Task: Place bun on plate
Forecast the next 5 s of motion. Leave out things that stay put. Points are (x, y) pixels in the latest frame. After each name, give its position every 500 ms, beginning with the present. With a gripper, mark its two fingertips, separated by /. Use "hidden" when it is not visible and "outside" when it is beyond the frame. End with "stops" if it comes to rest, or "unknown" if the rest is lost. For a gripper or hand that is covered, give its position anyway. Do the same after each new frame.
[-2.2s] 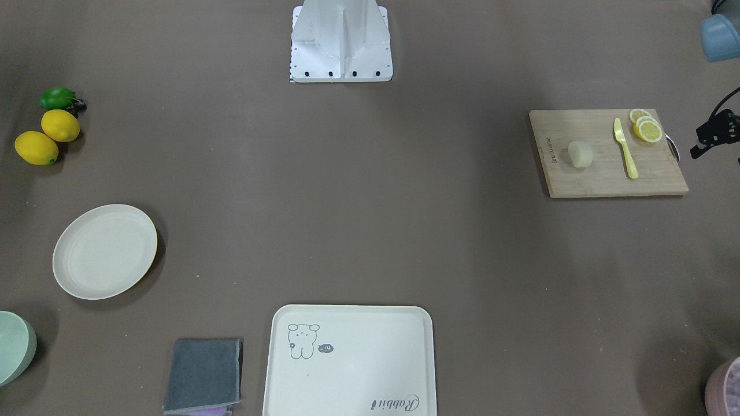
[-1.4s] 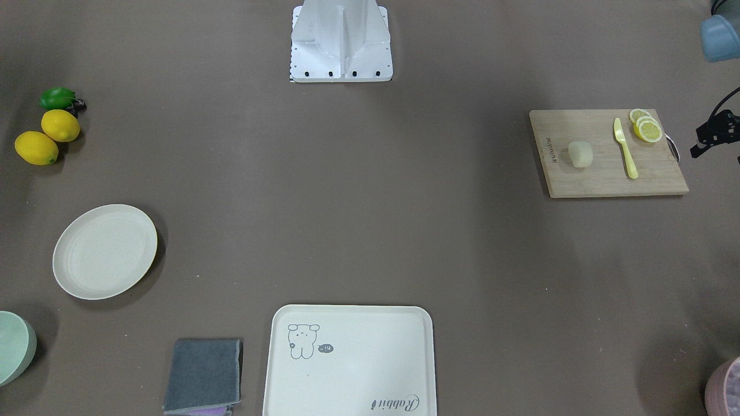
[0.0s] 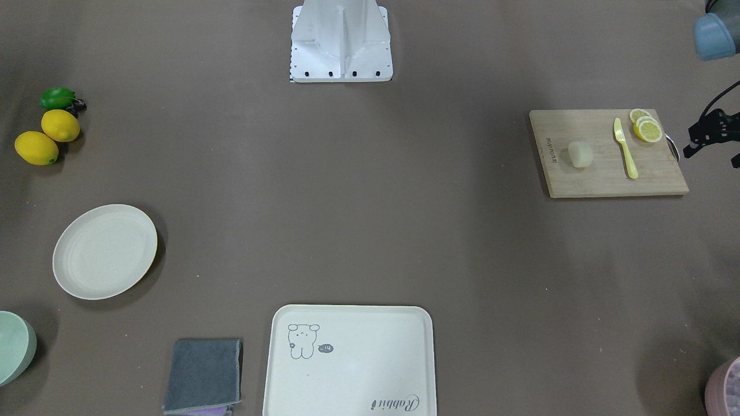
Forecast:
round white plate: (105, 252) (105, 252) (105, 252) (105, 252) (105, 252) (105, 252) (105, 252) (129, 244) (161, 233) (306, 198) (354, 179)
robot's right gripper: outside outside outside outside (34, 212)/outside (75, 226)/(38, 232) (81, 234)/(50, 238) (77, 240)/(68, 240) (114, 227)/(112, 227) (262, 192)/(260, 192) (320, 171)/(318, 171)

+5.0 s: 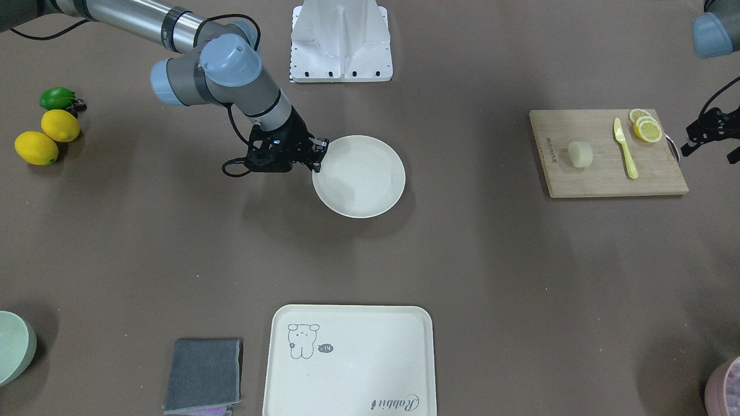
small pale bun: (580, 154) (580, 154) (580, 154) (580, 154) (580, 154) (571, 153) (545, 153) (465, 162) (385, 171) (367, 172) (363, 173)
robot's left gripper: (730, 162)/(686, 154) (727, 161)/(683, 154) (664, 158)/(626, 156) (618, 150)/(585, 149) (599, 151)/(569, 150) (579, 151)/(569, 150) (545, 149)/(541, 149) (444, 159)/(441, 159) (375, 163)/(370, 163) (376, 165)/(361, 164) (386, 164)/(353, 162)
robot's right gripper: (321, 171)/(319, 171) (329, 172)/(303, 171) (264, 191)/(227, 190) (183, 207)/(143, 209) (162, 208)/(121, 210) (158, 207)/(117, 209) (121, 204)/(80, 205) (91, 200)/(48, 201) (81, 200)/(37, 202) stops

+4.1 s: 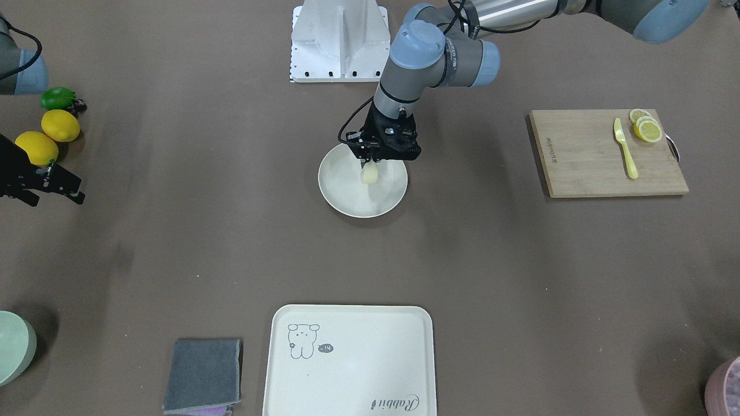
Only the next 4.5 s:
robot's left gripper: (372, 164)/(367, 163) (378, 165)/(359, 164) (388, 163)/(352, 161) (413, 176)/(374, 174) (577, 202)/(529, 192) outside/(709, 167) outside outside outside outside
robot's right gripper: (80, 200)/(37, 202) (80, 201)/(37, 202) (80, 200)/(37, 202) (42, 202)/outside outside outside outside stops

